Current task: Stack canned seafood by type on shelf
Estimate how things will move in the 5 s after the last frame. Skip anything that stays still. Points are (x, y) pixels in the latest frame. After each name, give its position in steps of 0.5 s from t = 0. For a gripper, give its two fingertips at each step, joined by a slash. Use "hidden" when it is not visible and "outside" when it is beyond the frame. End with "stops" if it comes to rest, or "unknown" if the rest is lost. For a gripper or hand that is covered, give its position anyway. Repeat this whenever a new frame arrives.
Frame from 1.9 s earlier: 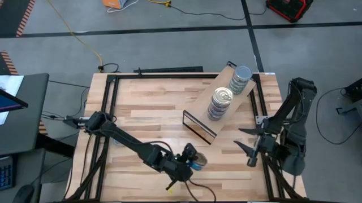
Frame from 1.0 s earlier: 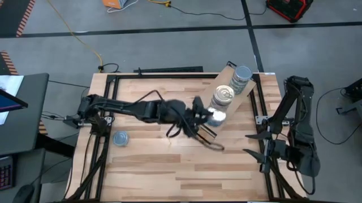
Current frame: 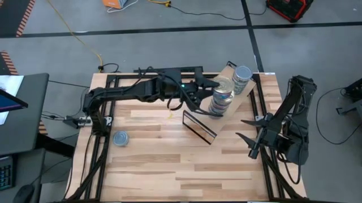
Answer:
blue-labelled seafood can: (223, 87) (226, 92) (223, 94) (223, 95) (227, 94) (229, 90) stops
robot's left gripper: (219, 85)/(216, 92) (223, 88)/(220, 95) (222, 89)/(218, 98) (225, 94)/(221, 103) (230, 95)/(226, 103) (230, 90)/(227, 97) (231, 90)/(228, 97) (232, 90)/(229, 98) (232, 91)/(229, 100) (232, 91)/(229, 99) (232, 96)/(229, 103)
robot's right gripper: (237, 132)/(242, 119) (237, 132)/(242, 120) (237, 132)/(242, 120) (237, 132)/(242, 119) (237, 133)/(242, 120) (237, 133)/(242, 121) (237, 133)/(242, 120) (237, 133)/(242, 120) (231, 113)/(240, 102) (233, 99)/(243, 90) (232, 96)/(243, 88)

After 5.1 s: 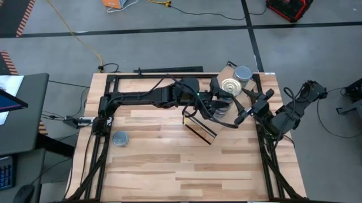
green-labelled seafood can: (120, 139) (120, 139) (120, 139) hidden hidden hidden hidden (160, 144) (160, 143) (160, 140) (163, 145)
robot's left gripper: (232, 96)/(229, 104) (220, 108)/(215, 116) (187, 131)/(182, 140) (172, 149)/(170, 155) (139, 136)/(140, 141) (120, 131)/(122, 135) (135, 134)/(137, 138) (164, 144)/(164, 149) (159, 150)/(158, 156) (159, 145)/(158, 146) (158, 149)/(158, 149)
robot's right gripper: (232, 96)/(243, 88) (237, 114)/(244, 102) (229, 141)/(234, 128) (217, 153)/(221, 140) (217, 156)/(220, 143) (213, 153)/(218, 140) stops

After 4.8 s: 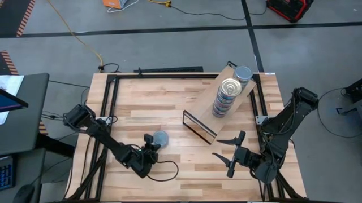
green-labelled seafood can: (160, 139) (167, 155) (170, 158) (173, 161) (174, 161) (177, 156) (180, 150) (180, 148) (174, 150) (176, 144) (176, 144)
robot's left gripper: (158, 147)/(158, 147) (160, 153)/(160, 153) (165, 158)/(165, 159) (169, 163)/(165, 170) (170, 166)/(165, 171) (172, 161)/(169, 164) (176, 153)/(175, 154) (173, 155)/(173, 155) (171, 158)/(171, 158) (176, 154)/(176, 154) (173, 141)/(172, 145)
robot's right gripper: (212, 152)/(217, 139) (212, 152)/(217, 139) (212, 152)/(217, 140) (212, 152)/(217, 140) (212, 153)/(217, 140) (212, 153)/(217, 140) (212, 153)/(217, 140) (212, 153)/(217, 140) (212, 152)/(217, 140) (212, 153)/(217, 140) (207, 158)/(210, 145)

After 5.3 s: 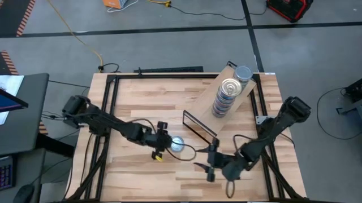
green-labelled seafood can: (176, 144) (176, 144) (177, 144) (176, 146) (173, 146) (170, 144) (170, 144) (169, 144) (169, 143) (171, 142) (172, 141)
robot's left gripper: (171, 138)/(170, 144) (167, 130)/(166, 136) (168, 134)/(167, 139) (171, 139)/(170, 145) (169, 142)/(168, 147) (169, 141)/(168, 146) (169, 142)/(168, 148) (167, 140)/(166, 146) (166, 134)/(166, 140) (165, 134)/(164, 142) (167, 131)/(168, 139)
robot's right gripper: (194, 162)/(197, 150) (186, 156)/(188, 145) (186, 154)/(188, 144) (183, 153)/(186, 144) (174, 150)/(177, 140) (171, 148)/(174, 138) (168, 148)/(171, 138) (170, 149)/(172, 138) (169, 148)/(172, 137) (170, 148)/(173, 137) (179, 144)/(182, 133)

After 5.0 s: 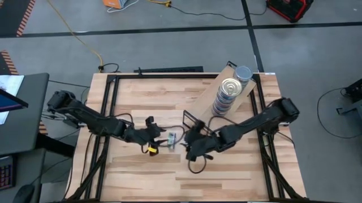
green-labelled seafood can: (172, 141) (172, 142) (172, 141) (172, 140) (172, 141) (173, 142) (173, 141) (173, 140) (173, 141) (174, 142) (179, 153)
robot's left gripper: (167, 131)/(168, 139) (171, 138)/(175, 146) (170, 137)/(177, 143) (170, 137)/(177, 142) (168, 139)/(175, 144) (170, 141)/(177, 147) (172, 140)/(179, 146) (169, 141)/(179, 148) (168, 139)/(178, 146) (170, 141)/(174, 145) (172, 144)/(174, 149)
robot's right gripper: (179, 144)/(182, 133) (200, 139)/(205, 127) (215, 142)/(221, 130) (215, 141)/(221, 129) (215, 140)/(221, 129) (215, 141)/(221, 129) (215, 140)/(221, 129) (225, 139)/(231, 127) (228, 135)/(234, 124) (227, 136)/(234, 124) (227, 144)/(233, 131)

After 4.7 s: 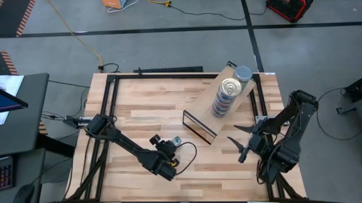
green-labelled seafood can: (174, 143) (182, 159) (194, 169) (200, 167) (204, 165) (209, 162) (225, 140) (245, 112) (254, 90) (263, 73) (260, 74)
robot's left gripper: (170, 141)/(173, 145) (177, 153)/(177, 159) (192, 165)/(192, 172) (198, 162)/(197, 168) (198, 161)/(197, 168) (194, 154)/(195, 165) (189, 153)/(189, 165) (190, 151)/(188, 160) (192, 142)/(187, 151) (192, 138)/(187, 147) (193, 136)/(187, 145)
robot's right gripper: (228, 137)/(234, 125) (225, 147)/(230, 135) (211, 171)/(214, 157) (201, 172)/(203, 159) (203, 173)/(204, 164) (208, 169)/(209, 160) (229, 148)/(231, 141) (245, 115)/(247, 111) (254, 89)/(256, 87) (266, 73)/(268, 72) (261, 75)/(263, 74)

